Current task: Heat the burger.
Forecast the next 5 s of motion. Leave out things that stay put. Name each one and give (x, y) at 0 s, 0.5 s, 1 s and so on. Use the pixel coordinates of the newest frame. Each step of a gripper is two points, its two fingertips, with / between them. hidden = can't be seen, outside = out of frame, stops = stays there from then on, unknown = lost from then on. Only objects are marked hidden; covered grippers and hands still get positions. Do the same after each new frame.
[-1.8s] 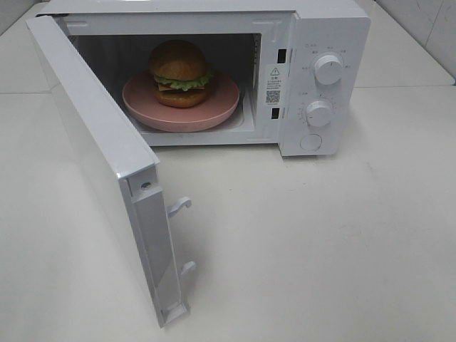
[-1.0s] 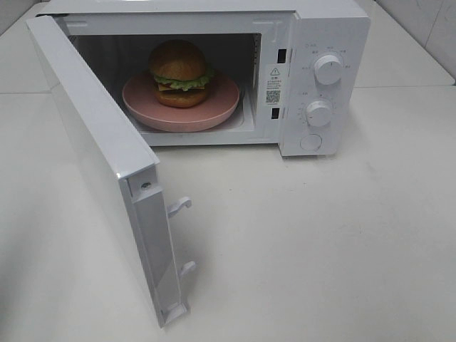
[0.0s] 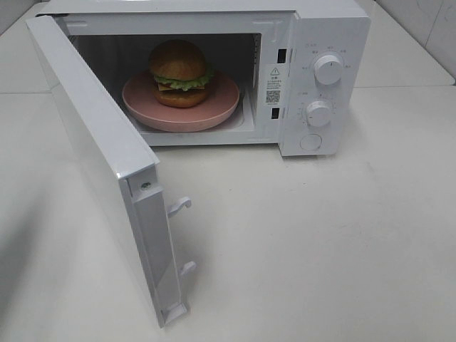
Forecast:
white microwave door: (101, 157) (101, 157) (102, 157) (158, 123) (173, 94) (174, 93) stops
left gripper: outside (1, 100)/(4, 108) (58, 98)/(61, 106) (106, 98)/(108, 106) (157, 80)/(158, 88) (194, 71)/(195, 78) (227, 70)/(229, 77) (261, 69)/(263, 76) (302, 79)/(311, 88) (330, 97)/(341, 104) (260, 121)/(272, 129)

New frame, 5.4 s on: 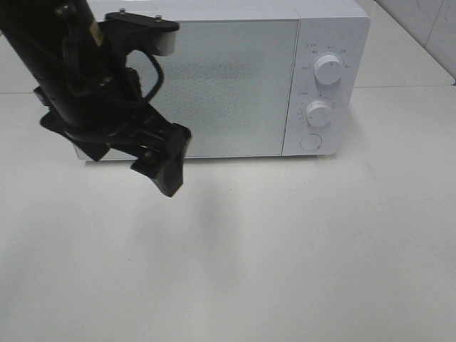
left gripper: (177, 130)/(187, 135) (3, 111)/(13, 115) outside outside outside outside outside outside outside outside outside

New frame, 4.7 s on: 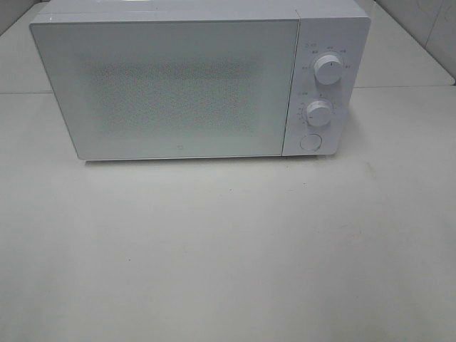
right gripper: outside outside outside (388, 63)/(413, 52) (348, 72)/(381, 70) (318, 109)/(356, 108) (306, 112)/(349, 111) (288, 112)/(337, 111) (286, 114)/(337, 112) (295, 115)/(336, 113) (304, 115)/(331, 114)

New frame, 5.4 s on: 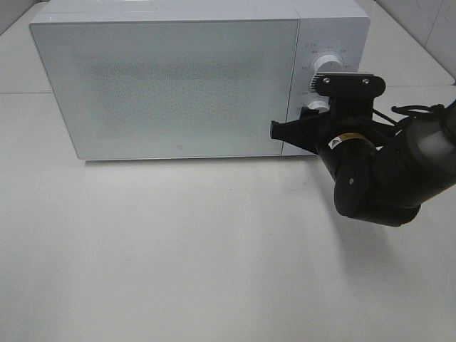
right gripper: (305, 113)/(331, 115) (312, 103)/(318, 126) (296, 103)/(304, 133) (285, 101)/(296, 132) (273, 100)/(288, 131) (269, 120)/(283, 127) (266, 145)/(279, 123) outside outside outside outside

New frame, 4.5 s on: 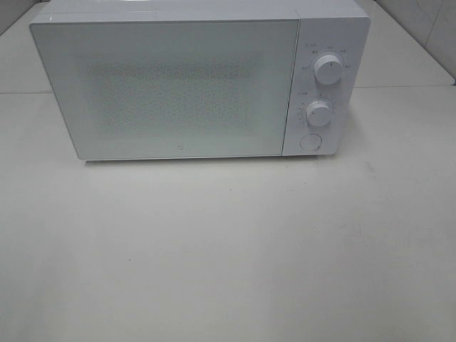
right gripper: outside outside outside outside outside outside outside (445, 83)/(452, 67) (436, 106)/(441, 105) (397, 149)/(400, 154) (338, 151)/(340, 156)

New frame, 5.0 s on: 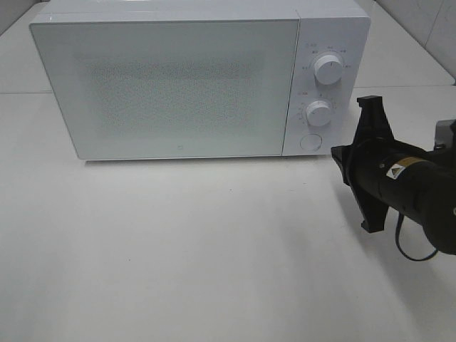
white microwave door: (173, 90) (173, 90) (173, 90) (173, 90) (173, 90) (173, 90) (150, 129) (116, 154) (107, 156) (100, 157) (100, 157)
right gripper: (333, 150)/(336, 155) (314, 144)/(316, 150) (308, 142)/(309, 148) (307, 138)/(309, 144) (308, 138)/(309, 144) (306, 138)/(308, 144) (306, 139)/(307, 145) (306, 138)/(307, 144) (308, 135)/(310, 140) (307, 134)/(309, 140) (296, 144)/(299, 149)

